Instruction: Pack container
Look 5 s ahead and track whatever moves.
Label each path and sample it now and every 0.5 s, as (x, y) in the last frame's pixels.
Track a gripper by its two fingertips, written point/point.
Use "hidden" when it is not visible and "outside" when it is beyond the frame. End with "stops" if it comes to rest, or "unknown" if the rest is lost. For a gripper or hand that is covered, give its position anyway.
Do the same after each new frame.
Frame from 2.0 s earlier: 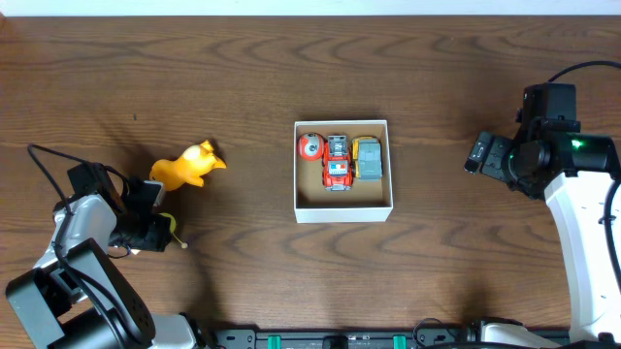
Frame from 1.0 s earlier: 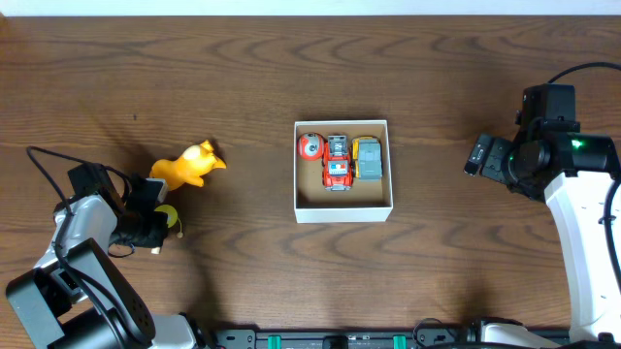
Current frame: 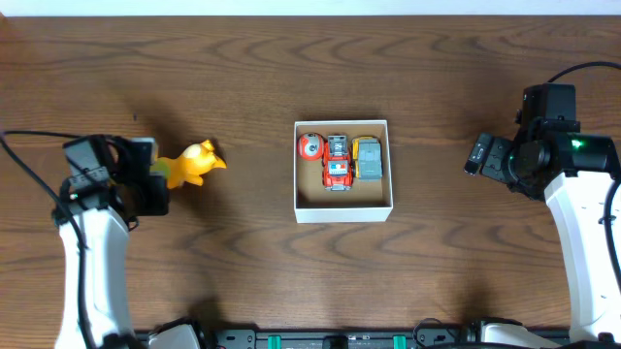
yellow toy drum with wooden handle: (155, 174) (263, 160) (323, 171) (333, 187) (332, 195) (333, 203) (335, 211) stops
orange toy animal: (186, 166) (186, 166) (186, 166) (186, 166) (186, 166) (186, 166) (186, 166) (186, 166) (187, 166) (191, 161) (231, 161)
red toy ball: (310, 146) (310, 146) hidden hidden hidden hidden hidden (304, 159) stops
robot's left gripper: (156, 189)/(160, 189) (252, 170)/(256, 172) (319, 177)/(322, 181) (322, 187)/(324, 190) (317, 199)/(319, 202) (313, 184)/(328, 209) (252, 136)/(290, 174) (152, 151)/(198, 168) (171, 159)/(205, 181) (188, 171)/(189, 172) (221, 150)/(223, 152)
robot's right gripper: (474, 160)/(525, 180) (474, 160)/(525, 180) (467, 179)/(516, 198) stops

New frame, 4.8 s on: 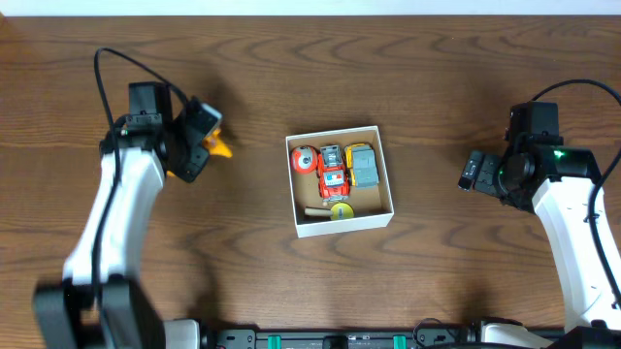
orange toy animal: (193, 152) (287, 174) (335, 178) (330, 193) (329, 196) (327, 198) (325, 199) (328, 200) hidden hidden (328, 204)
robot's left gripper: (192, 152)/(194, 153) (287, 166)/(289, 168) (331, 178)/(333, 179) (322, 199)/(325, 200) (314, 190)/(334, 207) (319, 168)/(340, 187) (308, 174)/(309, 175) (311, 180)/(311, 181) (348, 206)/(349, 207) stops

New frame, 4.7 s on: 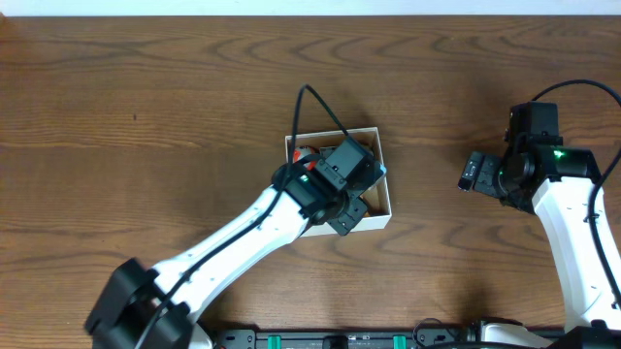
robot's left gripper: (348, 206)/(349, 207) (352, 206)/(353, 207) (333, 187)/(346, 198) (224, 136)/(273, 148) (155, 137)/(207, 133) (139, 172)/(198, 167) (131, 212)/(192, 206) stops
robot's right gripper: (468, 178)/(518, 196) (468, 179)/(518, 197) (468, 179)/(518, 197) (465, 158)/(514, 172) (463, 124)/(513, 134) (479, 156)/(536, 166) (468, 204)/(523, 214) (468, 204)/(523, 214) (464, 221)/(519, 227) (452, 191)/(506, 188) (446, 196)/(500, 191)

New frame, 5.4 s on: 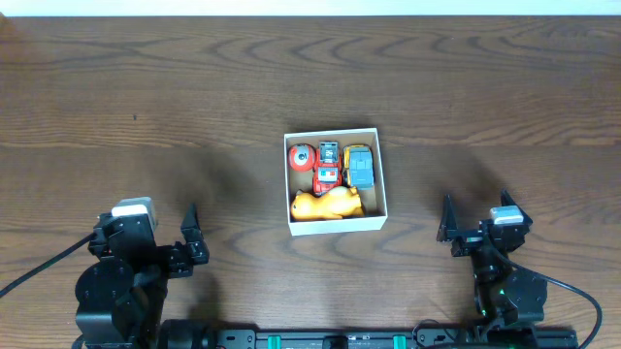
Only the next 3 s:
robot's left gripper: (131, 212)/(192, 206) (135, 225)/(195, 218) (152, 232)/(206, 225) (157, 199)/(209, 195) stops

